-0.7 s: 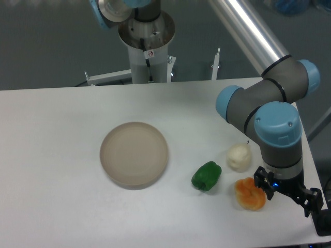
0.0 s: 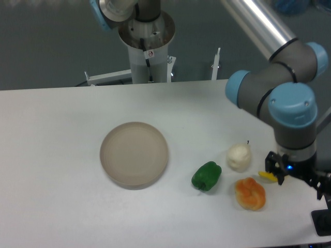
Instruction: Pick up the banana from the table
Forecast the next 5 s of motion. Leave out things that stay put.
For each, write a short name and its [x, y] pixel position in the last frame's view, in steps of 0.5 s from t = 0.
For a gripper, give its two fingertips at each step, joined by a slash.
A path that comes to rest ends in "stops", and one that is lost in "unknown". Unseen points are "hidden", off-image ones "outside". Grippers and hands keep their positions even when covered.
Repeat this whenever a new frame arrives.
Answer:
yellow banana: [283, 161] [283, 161] [283, 161] [283, 161] [283, 161] [283, 161] [284, 161] [285, 162] [289, 162] [292, 163] [278, 165]
gripper: [320, 199]/[284, 185] [324, 168]/[288, 156] [329, 153]/[297, 142] [325, 148]/[295, 138] [317, 153]/[288, 145] [310, 155]/[282, 147] [306, 157]/[280, 149] [297, 156]/[287, 153] [299, 155]/[292, 153] [308, 155]/[300, 153] [295, 159]/[286, 156]

